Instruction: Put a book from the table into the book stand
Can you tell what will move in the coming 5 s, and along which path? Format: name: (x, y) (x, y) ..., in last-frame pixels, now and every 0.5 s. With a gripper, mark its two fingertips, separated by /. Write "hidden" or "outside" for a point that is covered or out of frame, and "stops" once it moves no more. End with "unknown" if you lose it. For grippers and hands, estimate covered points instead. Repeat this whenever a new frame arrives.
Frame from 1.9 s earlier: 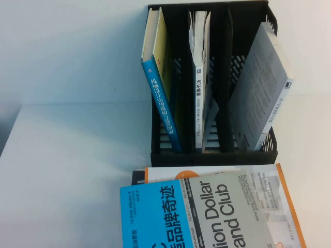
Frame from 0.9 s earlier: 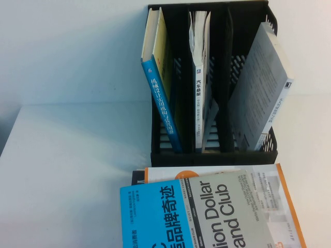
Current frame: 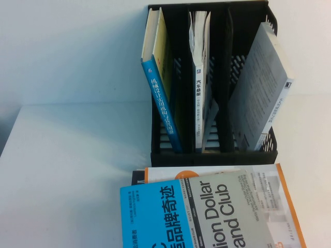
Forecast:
blue and grey DTC book: (193, 219) (193, 219) (193, 219) (193, 219) (193, 219) (193, 219) (193, 219) (182, 219) (165, 219) (144, 188) (157, 99)
left gripper: outside outside outside (9, 163)/(11, 200) (57, 187)/(58, 197) (72, 199)/(48, 181) (97, 206)/(73, 211) (117, 213)/(98, 231) (126, 216)/(115, 227) (118, 172)/(108, 178) (139, 57)/(128, 63)
right gripper: outside outside outside outside outside (307, 187)/(308, 199) (280, 202)/(285, 218) (252, 213)/(260, 232) (236, 218)/(243, 237) (256, 208)/(267, 222) (274, 203)/(287, 214)

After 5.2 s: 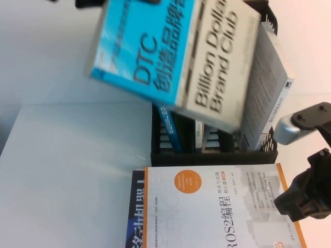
blue and grey DTC book: (176, 53) (140, 23) (143, 28) (155, 41) (144, 44) (162, 71) (166, 96) (165, 97) (166, 91) (167, 82) (168, 83)
thin white paperback book: (202, 80) (202, 80) (207, 79) (213, 79) (213, 79) (213, 79) (213, 79) (214, 79) (211, 79) (207, 79) (204, 79)
left gripper: (158, 0)/(146, 5) outside outside (141, 0)/(124, 0) outside (149, 7)/(113, 11) outside (88, 67)/(70, 79) (72, 105)/(62, 120) (47, 167)/(48, 189) (37, 198)/(44, 222)
right gripper: (277, 205)/(291, 216) (287, 206)/(300, 222) (289, 205)/(301, 221) (289, 202)/(300, 219) (287, 199)/(299, 217) (290, 199)/(300, 217) (291, 181)/(305, 205) (243, 175)/(272, 198) (190, 152)/(216, 171) (156, 109)/(163, 123) (145, 102)/(148, 117)

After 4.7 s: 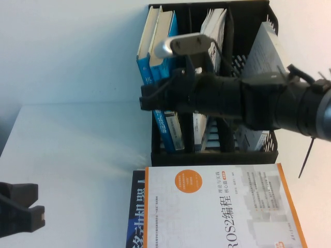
blue and grey DTC book: (168, 79) (168, 85) (168, 92) (177, 90) (178, 88) (175, 87) (172, 87) stops
left gripper: (36, 192)/(43, 217) (38, 202)/(44, 226) (39, 211)/(45, 235) (39, 212)/(45, 236) (46, 202)/(48, 237) (59, 186)/(54, 237) (72, 177)/(61, 239) (77, 186)/(64, 244) (74, 187)/(58, 247) outside outside
right gripper: (143, 91)/(142, 104) (146, 109)/(152, 125) (148, 127)/(162, 146) (151, 99)/(156, 107) outside outside outside outside outside outside outside

